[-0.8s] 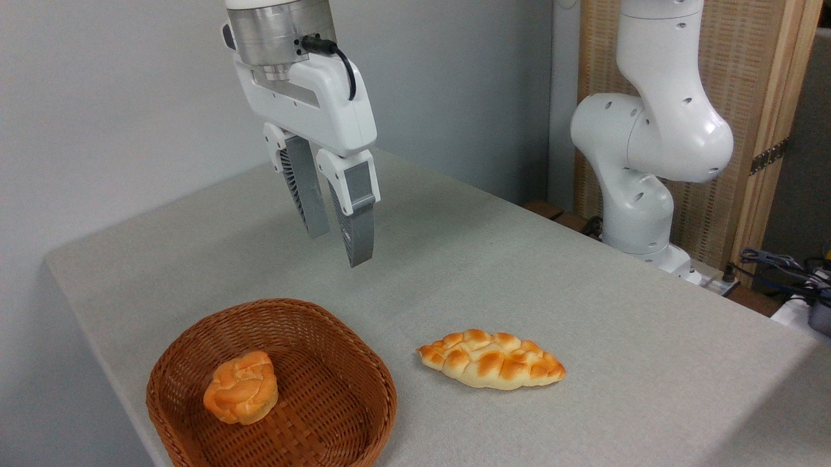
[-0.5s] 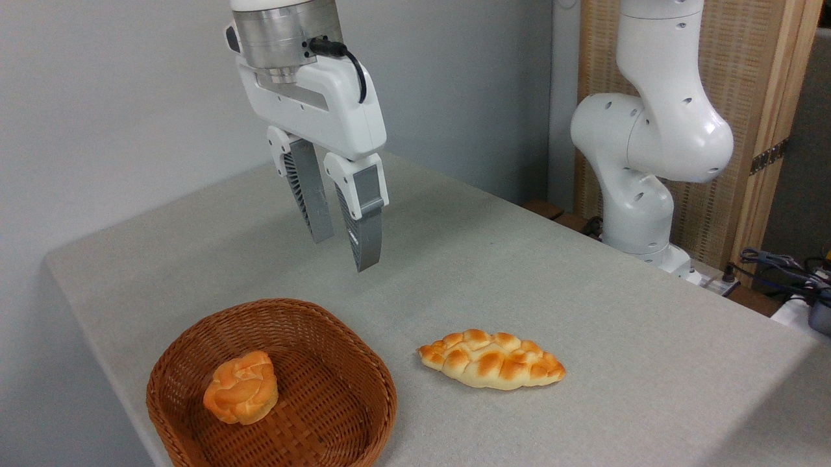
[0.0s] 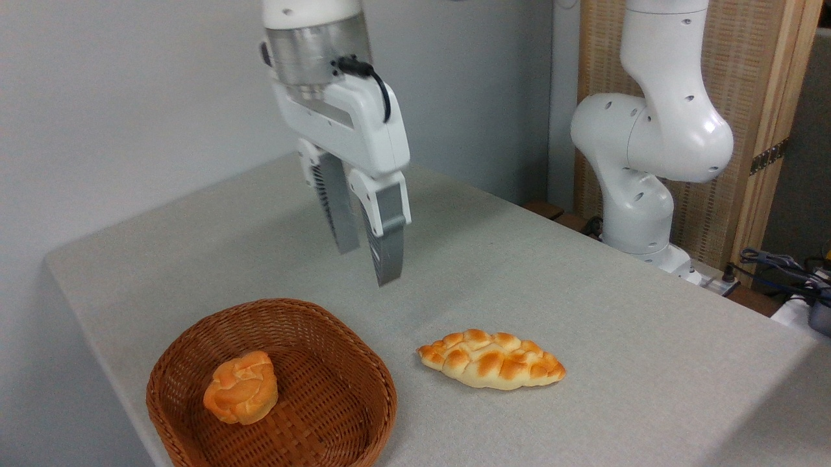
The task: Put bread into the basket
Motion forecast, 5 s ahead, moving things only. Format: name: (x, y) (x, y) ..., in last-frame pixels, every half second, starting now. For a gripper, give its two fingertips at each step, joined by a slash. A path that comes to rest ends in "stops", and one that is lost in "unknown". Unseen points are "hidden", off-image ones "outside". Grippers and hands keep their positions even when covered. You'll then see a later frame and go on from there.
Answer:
long braided bread loaf: (492, 359) (492, 359) (492, 359) (492, 360) (478, 356) (406, 331) (334, 307) (280, 348) (275, 370) (276, 392) (275, 406)
robot gripper: (390, 282)/(348, 250) (447, 328)/(449, 280) (466, 356)/(476, 307) (482, 380)/(498, 330) (470, 378)/(486, 333) (411, 346)/(415, 314) (352, 315)/(344, 294) (298, 355)/(288, 335) (291, 379)/(283, 357) (287, 374)/(272, 338) (310, 323)/(277, 282)

